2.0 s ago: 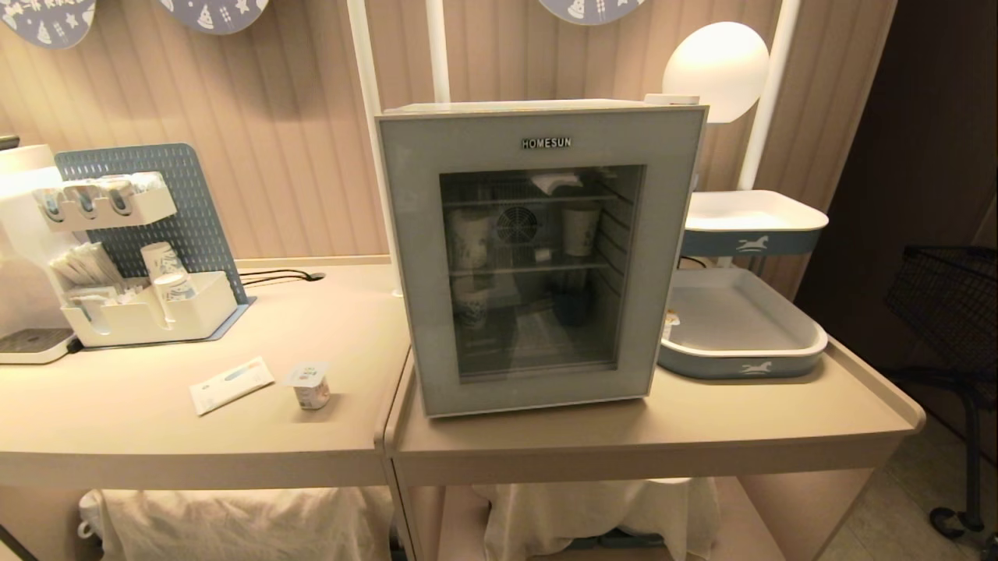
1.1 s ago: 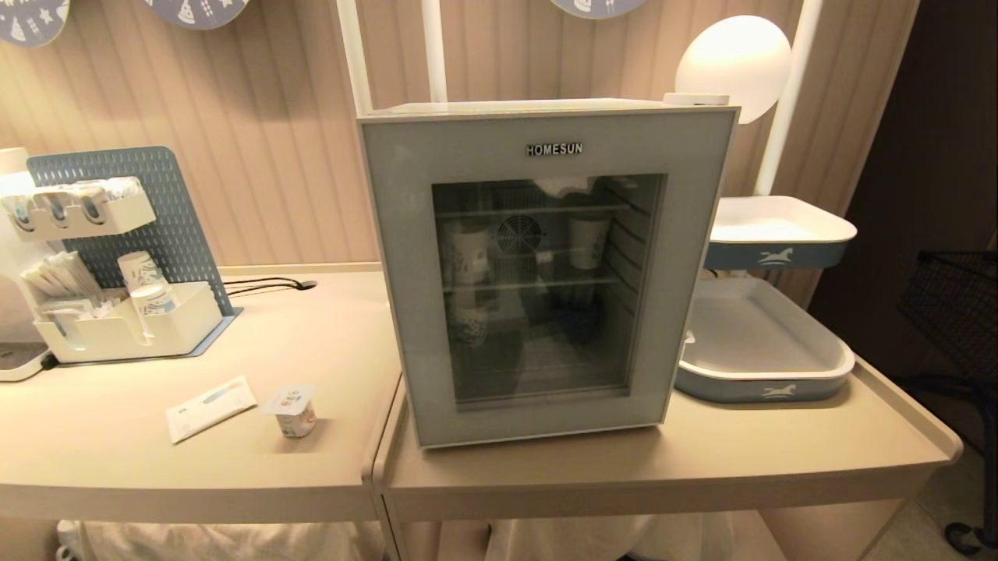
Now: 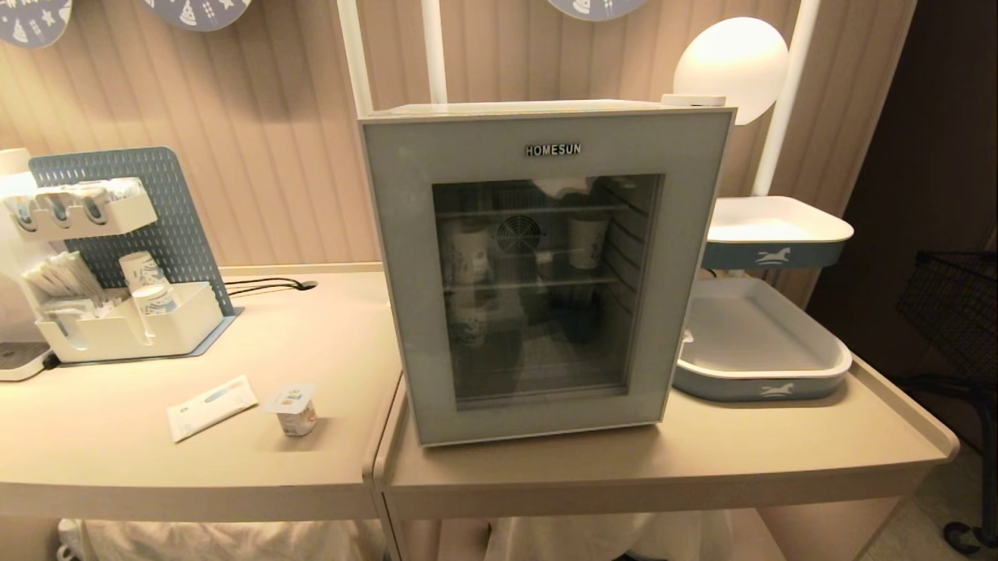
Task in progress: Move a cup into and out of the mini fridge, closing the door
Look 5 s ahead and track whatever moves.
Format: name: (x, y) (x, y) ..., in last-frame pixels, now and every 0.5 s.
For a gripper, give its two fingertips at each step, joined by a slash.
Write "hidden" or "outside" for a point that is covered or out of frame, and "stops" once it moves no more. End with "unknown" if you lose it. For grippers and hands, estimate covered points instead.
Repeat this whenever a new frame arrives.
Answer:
robot's left gripper: outside (218, 353)/(228, 355) (288, 332)/(296, 345) (367, 328)/(377, 351) (381, 330)/(392, 355) (388, 328)/(398, 352) (394, 315)/(410, 338) (398, 327)/(410, 351) (405, 331)/(414, 359) (416, 336)/(425, 367) (419, 348)/(424, 388)

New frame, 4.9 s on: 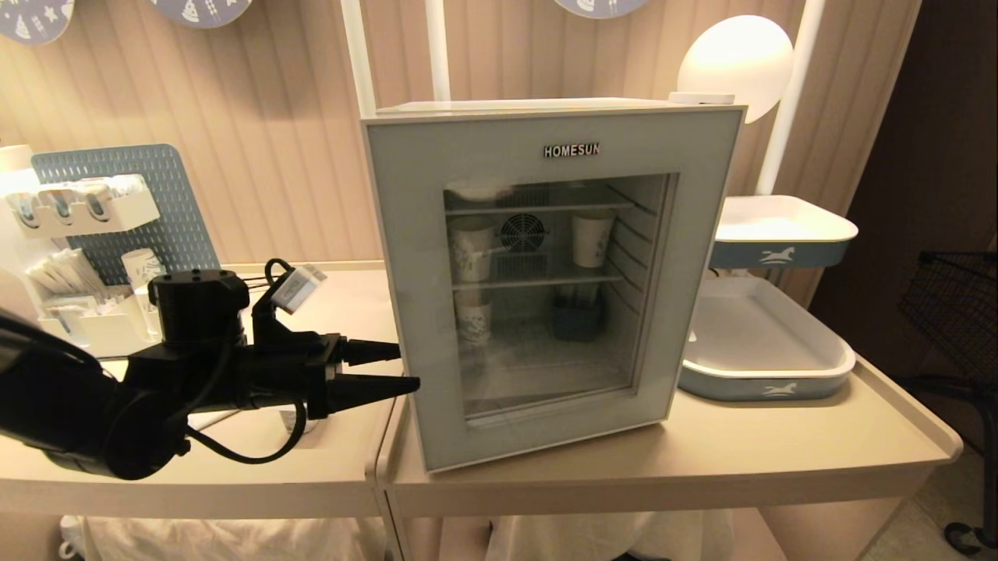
mini fridge glass door: (555, 280) (556, 288) (557, 295) (557, 295) (558, 296) (559, 300) (561, 303) (569, 317) (603, 329) (690, 340) (767, 341)
robot's left gripper: (419, 348)/(424, 386) (427, 359)/(427, 414) (383, 353)/(392, 402) (345, 358)/(347, 364) (377, 327)/(378, 328) (427, 342)/(428, 342) (432, 353)/(432, 354) (471, 375)/(471, 376) (548, 415)/(549, 417) (620, 451)/(622, 454) (703, 495)/(706, 499)

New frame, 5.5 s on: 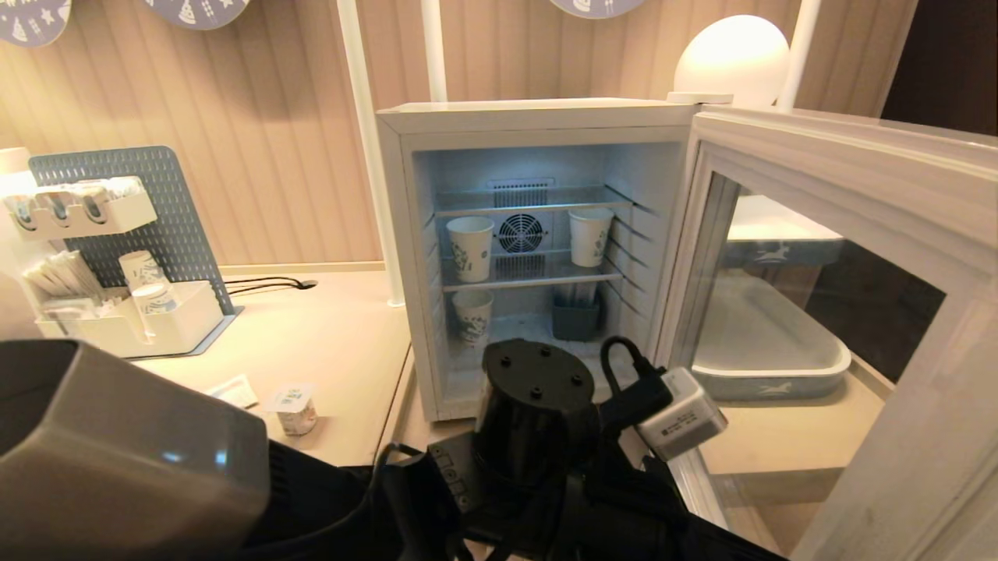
mini fridge glass door: (850, 343) (853, 343) (854, 343) (854, 343) (854, 343) (854, 343) (854, 343) (841, 338) (786, 326) (771, 324) (821, 316)
small white yogurt cup: (293, 411) (293, 411) (293, 411) (293, 411) (293, 411) (293, 411) (293, 411) (299, 401) (324, 368) (320, 365) (355, 365)
robot's left gripper: outside (723, 513)/(726, 516) (431, 328)/(434, 329) (186, 306)/(190, 305) outside outside outside stops

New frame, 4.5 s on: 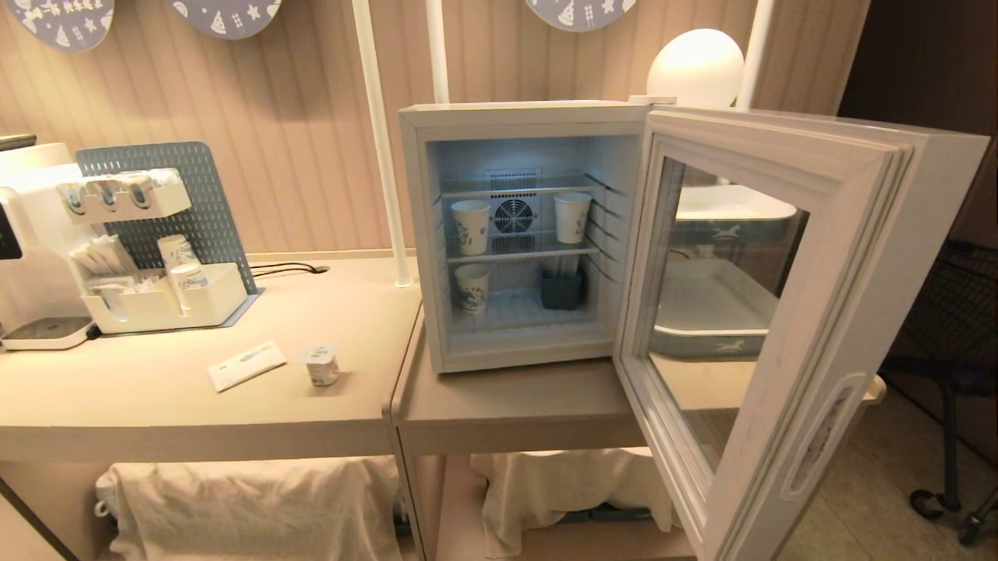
mini fridge glass door: (770, 324) (824, 315) (874, 308) (913, 300) (950, 293) (971, 286) (982, 315) (987, 382) (988, 391) stops
small white yogurt cup: (320, 365) (358, 365) (411, 363) (465, 362) (519, 360) (571, 360) (599, 368) (616, 406) (620, 413) stops
robot's right gripper: outside outside outside outside outside outside outside outside outside (967, 434)/(968, 432) (776, 452)/(777, 451)

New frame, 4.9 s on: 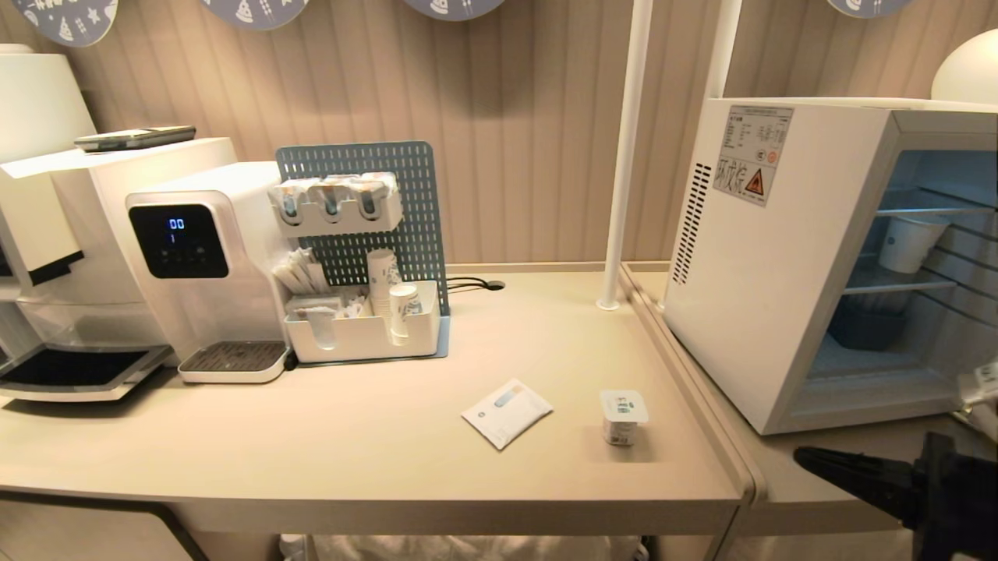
small white yogurt cup: (622, 418) (622, 418) (622, 418) (622, 418) (622, 418) (622, 418) (622, 418) (625, 416) (634, 413) (683, 390) (838, 323)
robot's right gripper: (791, 455)/(791, 454) (711, 454)/(711, 453) (671, 466)/(673, 464) (642, 454)/(664, 428) (620, 450)/(649, 415) (607, 451)/(638, 413) (596, 437)/(629, 400) (604, 427)/(620, 409) (609, 425)/(622, 411) (641, 400)/(657, 387) (768, 320)/(800, 312)

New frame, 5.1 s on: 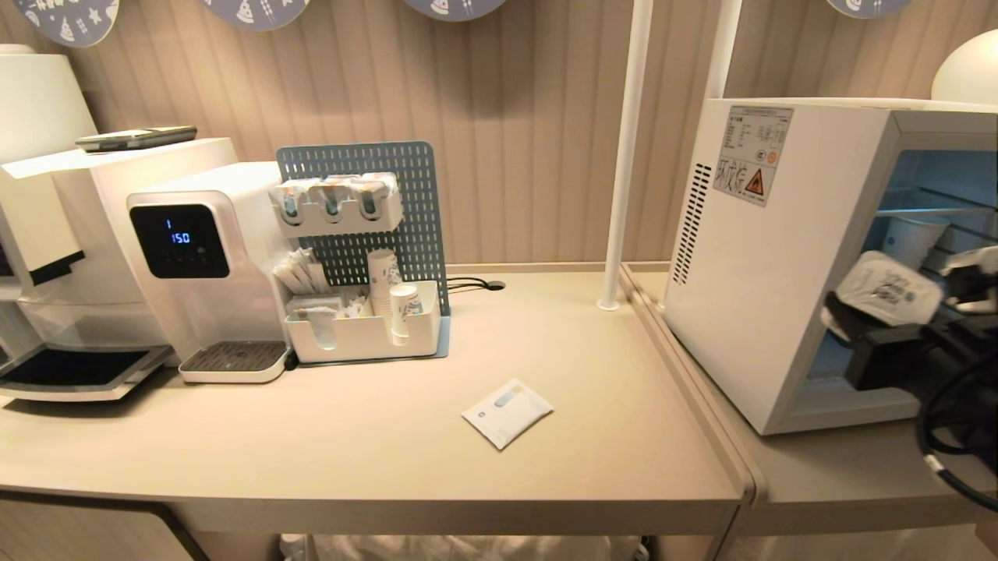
mini fridge glass door: hidden (989, 397) (989, 397) (989, 397) (987, 391) (983, 380) (975, 348) (960, 330) (969, 349) (973, 357) (975, 360)
robot's right gripper: (827, 302)/(867, 297) (873, 181)/outside outside outside outside outside outside outside outside outside outside

